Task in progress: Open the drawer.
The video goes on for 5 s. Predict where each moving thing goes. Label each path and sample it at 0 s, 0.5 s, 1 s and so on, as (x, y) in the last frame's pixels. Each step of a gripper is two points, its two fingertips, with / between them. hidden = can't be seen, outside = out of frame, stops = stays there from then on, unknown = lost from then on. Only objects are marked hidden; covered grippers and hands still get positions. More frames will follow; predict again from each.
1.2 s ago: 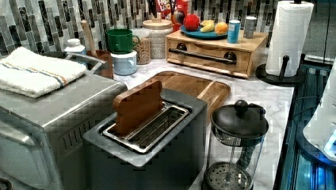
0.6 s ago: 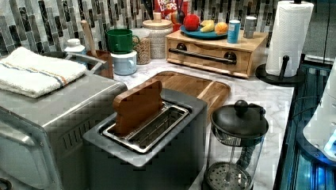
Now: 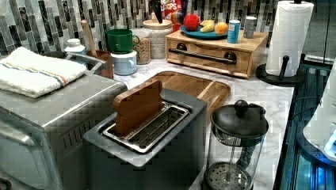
black robot gripper: (161, 23)/(177, 14) (172, 30)/(187, 22) (180, 31)/(193, 22) (181, 32)/(193, 22) (180, 42)/(191, 32) (180, 52)/(191, 41) (182, 60)/(192, 50) (184, 63)/(196, 53) (186, 65)/(198, 54) (186, 67)/(198, 56) (178, 72)/(193, 60)

